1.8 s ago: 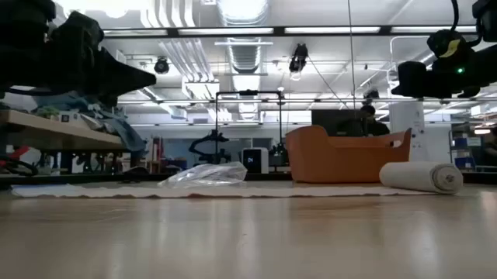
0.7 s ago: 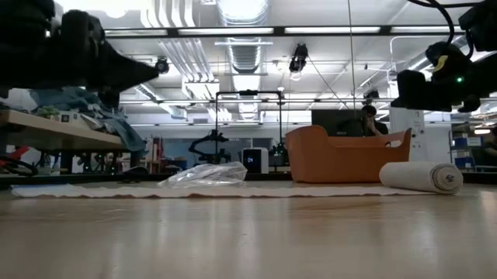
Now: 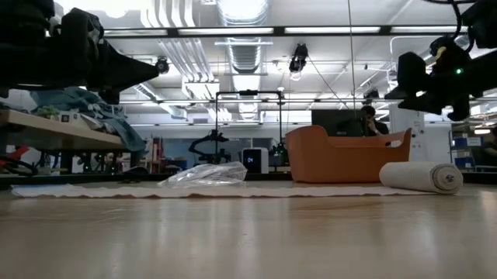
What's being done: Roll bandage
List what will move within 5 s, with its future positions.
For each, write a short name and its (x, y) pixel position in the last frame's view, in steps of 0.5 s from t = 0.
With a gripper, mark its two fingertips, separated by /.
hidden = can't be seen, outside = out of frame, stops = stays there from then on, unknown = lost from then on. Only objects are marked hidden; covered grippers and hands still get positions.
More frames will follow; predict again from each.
robot's left gripper: (158, 71)/(158, 70) (158, 72)/(158, 70) (159, 74)/(158, 72) (159, 75)/(159, 73) (159, 76)/(159, 75) (158, 87)/(158, 86) (158, 82)/(158, 81) (158, 75)/(158, 73) (157, 64)/(157, 62) stops
robot's right gripper: (386, 98)/(398, 105) (370, 68)/(371, 80) (381, 36)/(371, 54) (346, 34)/(339, 52) (295, 53)/(292, 67) (345, 108)/(350, 113) (421, 119)/(427, 122) (428, 150)/(428, 150) (430, 169)/(430, 169) (415, 169)/(415, 169) (404, 163)/(404, 163)

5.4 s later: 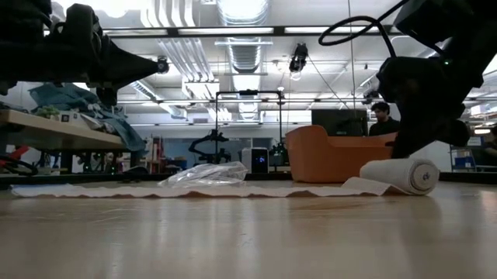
beige elastic bandage: (275, 190) (277, 190) (280, 190) (280, 190) (278, 190) (274, 190) (271, 190) (269, 190) (268, 190) (265, 190) (261, 190)
robot's left gripper: (158, 67)/(158, 66) (158, 68)/(158, 66) (158, 70)/(158, 68) (158, 71)/(158, 69) (155, 54)/(154, 52) (154, 53)/(154, 51) (155, 66)/(155, 65) (139, 122)/(138, 120) (94, 196)/(94, 195) (75, 206)/(75, 206) (55, 209)/(55, 209)
robot's right gripper: (395, 158)/(395, 158) (387, 150)/(387, 150) (426, 152)/(426, 152) (439, 176)/(439, 176) (424, 170)/(424, 170) (415, 170)/(415, 170) (405, 170)/(405, 170) (397, 165)/(397, 165) (396, 164)/(396, 164) (416, 172)/(416, 172) (398, 150)/(398, 150)

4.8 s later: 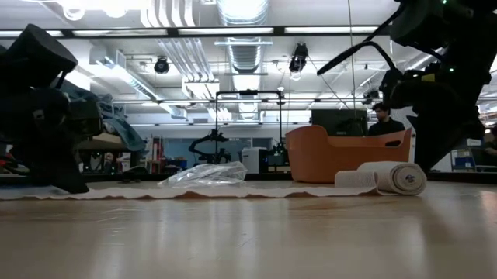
beige elastic bandage: (262, 190) (258, 191) (258, 191) (258, 191) (255, 190) (250, 190) (248, 190) (246, 190) (244, 191) (240, 190) (236, 190)
robot's left gripper: (69, 208)/(69, 208) (50, 204)/(50, 204) (58, 198)/(58, 198) (60, 198)/(60, 198) (61, 198)/(61, 198) (56, 199)/(56, 199) (39, 202)/(39, 202) (23, 203)/(23, 203) (28, 200)/(28, 200) (32, 199)/(32, 199) (26, 200)/(26, 200)
robot's right gripper: (418, 172)/(418, 172) (379, 147)/(379, 147) (385, 161)/(385, 161) (411, 159)/(411, 159) (395, 169)/(395, 169) (386, 166)/(386, 166) (404, 170)/(404, 170) (395, 172)/(395, 172) (388, 170)/(388, 170) (378, 176)/(378, 176) (357, 162)/(357, 162)

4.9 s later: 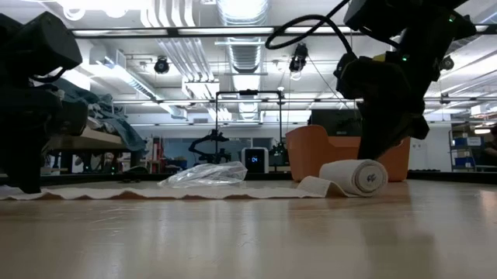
beige elastic bandage: (237, 190) (233, 190) (230, 190) (227, 191) (227, 191) (228, 191) (237, 191) (244, 191) (250, 191) stops
robot's left gripper: (26, 200)/(26, 200) (26, 199)/(26, 199) (1, 202)/(1, 202) (24, 192)/(24, 192) (108, 116)/(108, 116) (107, 129)/(107, 129) (106, 131)/(106, 131) (101, 133)/(101, 133) stops
robot's right gripper: (361, 163)/(361, 163) (349, 166)/(349, 166) (328, 154)/(328, 154) (343, 139)/(343, 139) (338, 148)/(338, 148) (310, 164)/(310, 164) (331, 159)/(331, 159) (346, 166)/(346, 166) (351, 154)/(351, 154) (401, 159)/(401, 159) (385, 171)/(385, 171)

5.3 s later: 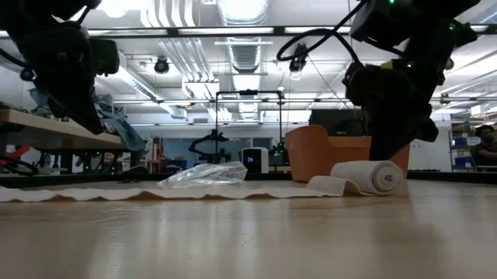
beige elastic bandage: (245, 190) (244, 190) (240, 190) (230, 191) (230, 191) (226, 190) (223, 190) (222, 190) (224, 190) (231, 189) (237, 188)
robot's right gripper: (372, 165)/(372, 165) (366, 163)/(366, 163) (362, 161)/(362, 161) (349, 168)/(349, 168) (337, 159)/(337, 159) (355, 160)/(355, 160) (344, 176)/(344, 176) (328, 159)/(328, 159) (314, 162)/(314, 162) (351, 177)/(351, 177) (340, 162)/(340, 162)

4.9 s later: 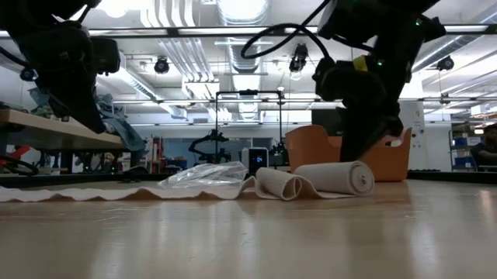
beige elastic bandage: (237, 188) (237, 188) (237, 188) (237, 188) (238, 188) (243, 182) (264, 154) (265, 131) (257, 128) (256, 120) (255, 111)
robot's left gripper: (101, 133)/(101, 133) (105, 130)/(105, 130) (184, 55)/(184, 55) (222, 87)/(224, 84) (241, 102)/(244, 101) (237, 105)/(238, 104) (250, 64)/(251, 58) (262, 51)/(266, 32) (264, 51)/(267, 35) (267, 42)/(268, 41) outside
robot's right gripper: (344, 165)/(344, 165) (333, 153)/(333, 153) (363, 128)/(364, 129) (355, 139)/(365, 158) (342, 182)/(359, 193) (337, 172)/(339, 173) (338, 98)/(339, 98) (326, 66)/(325, 65) (309, 61)/(308, 59) (303, 54)/(305, 51) (335, 20)/(339, 34)

